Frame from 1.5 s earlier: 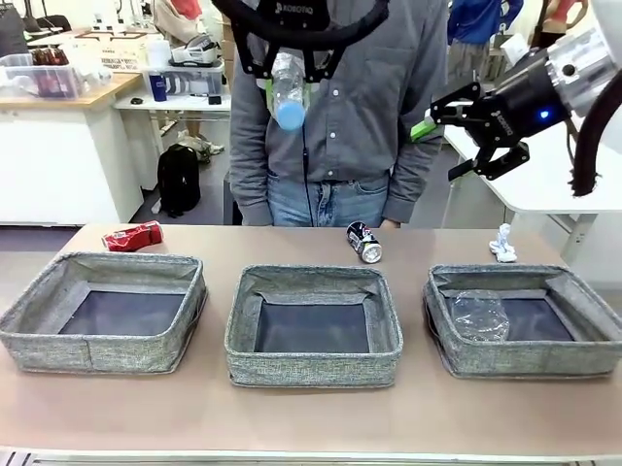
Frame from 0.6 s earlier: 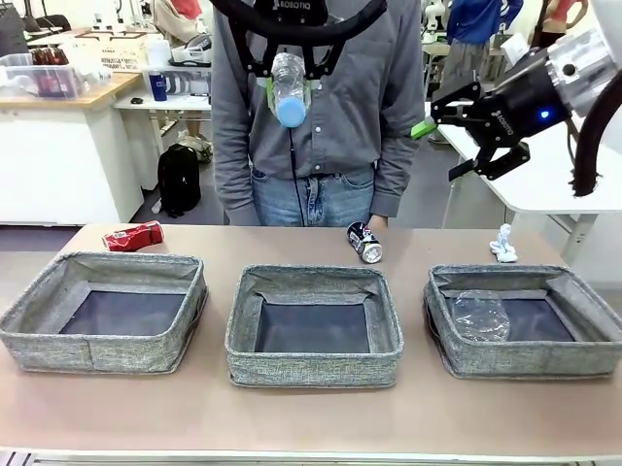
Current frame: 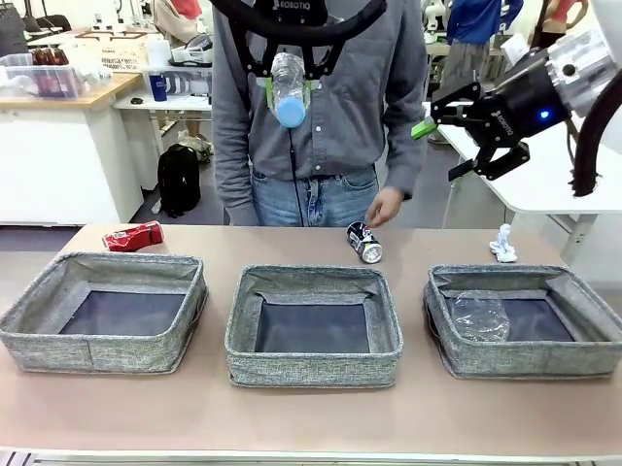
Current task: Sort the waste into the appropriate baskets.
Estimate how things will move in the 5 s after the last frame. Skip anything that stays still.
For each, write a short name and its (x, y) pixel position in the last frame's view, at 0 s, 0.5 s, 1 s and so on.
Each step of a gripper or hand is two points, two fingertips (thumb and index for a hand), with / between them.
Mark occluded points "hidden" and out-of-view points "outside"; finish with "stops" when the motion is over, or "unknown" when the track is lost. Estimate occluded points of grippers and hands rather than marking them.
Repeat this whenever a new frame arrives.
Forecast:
clear plastic bottle with blue cap: (288, 86) (289, 86) (290, 86) (342, 126) (427, 192) (495, 253) (514, 288) (507, 304) (548, 334) stops
clear plastic cup: (479, 317) (479, 317) (479, 317) (479, 317) (479, 317) (479, 317) (479, 317) (478, 317) (466, 300) stops
hand on the right: (366, 219)/(366, 228) (397, 216)/(415, 232) (428, 213)/(463, 235) (441, 212)/(482, 237) (441, 212)/(482, 237) (444, 211)/(483, 235) (446, 211)/(485, 234) (445, 210)/(484, 233) (441, 208)/(479, 225) (376, 194)/(382, 205) (362, 213)/(367, 224)
robot's left gripper: (304, 108)/(275, 107) (304, 108)/(275, 107) (304, 108)/(275, 107) (355, 127)/(326, 128) (458, 211)/(429, 213) (522, 258)/(494, 258) (536, 304)/(508, 301) (543, 291)/(495, 286) (556, 277)/(492, 273) (533, 235)/(468, 234) (410, 177)/(347, 170)
robot's right gripper: (448, 177)/(413, 136) (448, 177)/(413, 136) (448, 177)/(413, 136) (475, 187)/(440, 145) outside outside outside outside outside outside outside

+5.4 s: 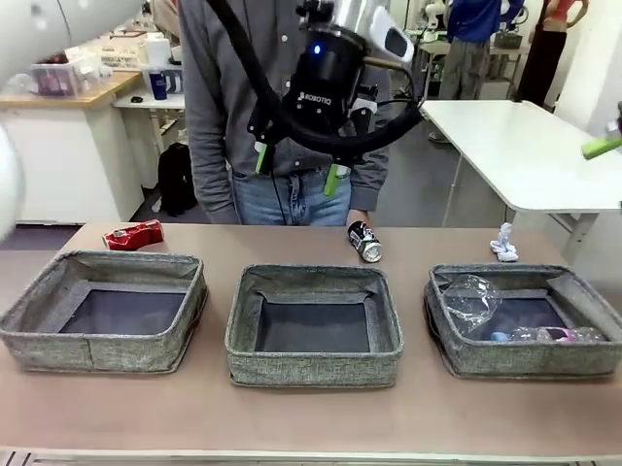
hand on the right: (350, 228)/(356, 239) (351, 230)/(357, 240) (362, 233)/(366, 243) (364, 235)/(369, 245) (366, 236)/(371, 245) (365, 216)/(370, 228) (362, 191)/(369, 207) (355, 178)/(367, 201) (343, 175)/(365, 206) stops
robot's left gripper: (328, 196)/(267, 178) (287, 175)/(222, 173) (257, 149)/(208, 195) (222, 109)/(213, 175) (242, 120)/(228, 179) (233, 111)/(222, 173) stops
robot's right gripper: (620, 211)/(582, 157) (513, 196)/(488, 146) (438, 166)/(431, 107) (409, 184)/(403, 119) (416, 188)/(409, 122) (414, 190)/(407, 125) (414, 190)/(407, 125) (414, 190)/(407, 124) (413, 199)/(398, 141) (408, 213)/(375, 188) (410, 223)/(373, 206)

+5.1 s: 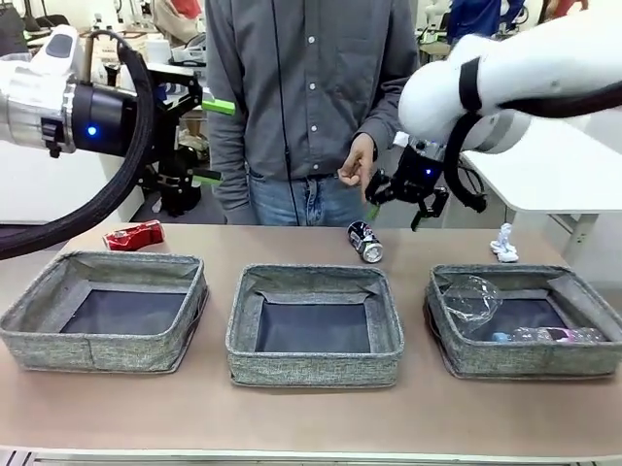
black drink can: (364, 242) (365, 242) (365, 243) (365, 243) (363, 244) (376, 244) (406, 241) (391, 229) (382, 218) (336, 147) (295, 73)
hand on the right: (341, 174)/(364, 204) (341, 175)/(365, 204) (341, 176)/(365, 205) (340, 176)/(365, 205) (339, 176)/(364, 205) (340, 178)/(359, 206) (344, 196)/(350, 214) (354, 227)/(358, 237) (353, 230)/(358, 239) (357, 230)/(362, 240) (362, 232)/(368, 241)
robot's left gripper: (234, 112)/(222, 174) (234, 112)/(222, 174) (234, 112)/(222, 174) (234, 112)/(222, 174) (234, 112)/(222, 174) (234, 112)/(222, 174) (234, 111)/(222, 173) (234, 112)/(222, 174) (233, 112)/(221, 174) (125, 132)/(130, 198) (92, 136)/(103, 202)
robot's right gripper: (411, 229)/(371, 219) (393, 229)/(360, 237) (383, 240)/(349, 246) (364, 249)/(362, 249) (368, 249)/(363, 250) (374, 248)/(361, 249) (420, 245)/(405, 246) (405, 232)/(387, 229) (406, 235)/(388, 231) (329, 151)/(305, 146) (309, 84)/(284, 82)

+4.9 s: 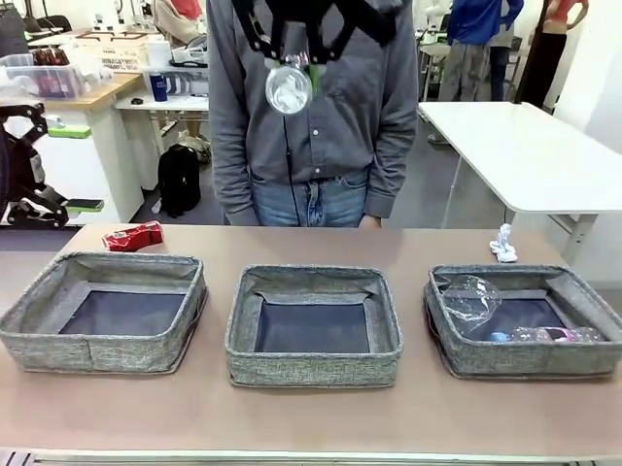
black drink can: (291, 78) (312, 53) (314, 56) (315, 56) (314, 56) (305, 63) (284, 81) (234, 151) (170, 224) (139, 235) (149, 275)
hand on the left: outside outside outside outside (243, 217)/(219, 227) (199, 201)/(155, 216) (196, 207)/(155, 228) (195, 211)/(156, 235) (196, 211)/(161, 234) stops
robot's left gripper: (89, 137)/(100, 203) (96, 132)/(106, 199) (94, 133)/(105, 200) (94, 133)/(105, 200) (94, 133)/(105, 200) (94, 133)/(105, 200) (92, 141)/(101, 208) outside outside outside outside
robot's right gripper: (308, 91)/(283, 88) (334, 66)/(309, 65) (334, 67)/(309, 66) (334, 67)/(309, 66) (334, 67)/(309, 66) (334, 67)/(309, 66) (324, 72)/(300, 71) (238, 171)/(218, 173) (178, 225)/(162, 232) (158, 239)/(143, 246) (170, 217)/(130, 233)

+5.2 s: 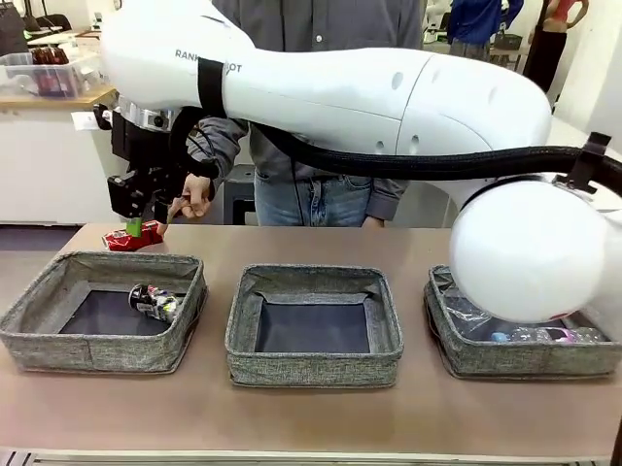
hand on the left: (197, 209)/(162, 231) outside outside outside outside outside outside outside (269, 208)/(257, 216) (210, 187)/(174, 195) (200, 195)/(165, 203)
hand on the right: (363, 231)/(368, 241) (358, 230)/(364, 240) (354, 229)/(360, 238) (350, 227)/(357, 237) (350, 227)/(356, 237) (356, 230)/(362, 239) (363, 233)/(369, 242) (368, 235)/(374, 245) (367, 235)/(372, 244) stops
robot's left gripper: outside outside outside outside (109, 192)/(123, 260) (171, 166)/(177, 229) (178, 165)/(182, 228) stops
robot's right gripper: (161, 221)/(134, 231) (166, 206)/(125, 220) (192, 153)/(140, 156) (263, 105)/(191, 88) (397, 166)/(340, 117) (424, 196)/(375, 145) (424, 196)/(375, 145) (424, 196)/(375, 145) (433, 220)/(389, 170) (418, 195)/(370, 143) (419, 195)/(371, 144)

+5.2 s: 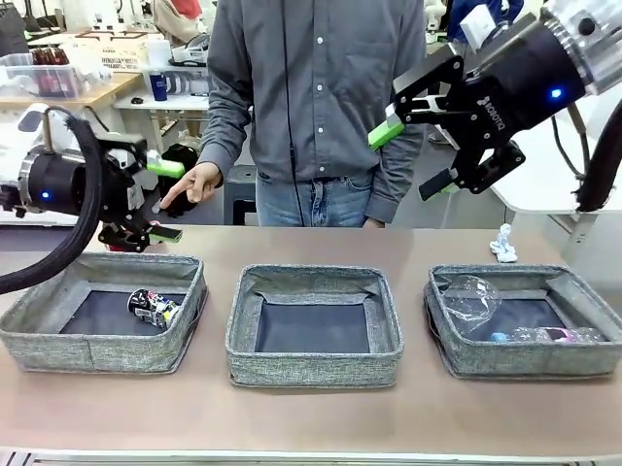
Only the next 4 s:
robot's left gripper: (180, 174)/(179, 232) (162, 211)/(131, 227) (141, 211)/(103, 205) (143, 220)/(115, 207) (127, 223)/(116, 203) (127, 245)/(111, 232) (135, 249)/(118, 237) (134, 249)/(124, 241) (129, 248)/(124, 244)

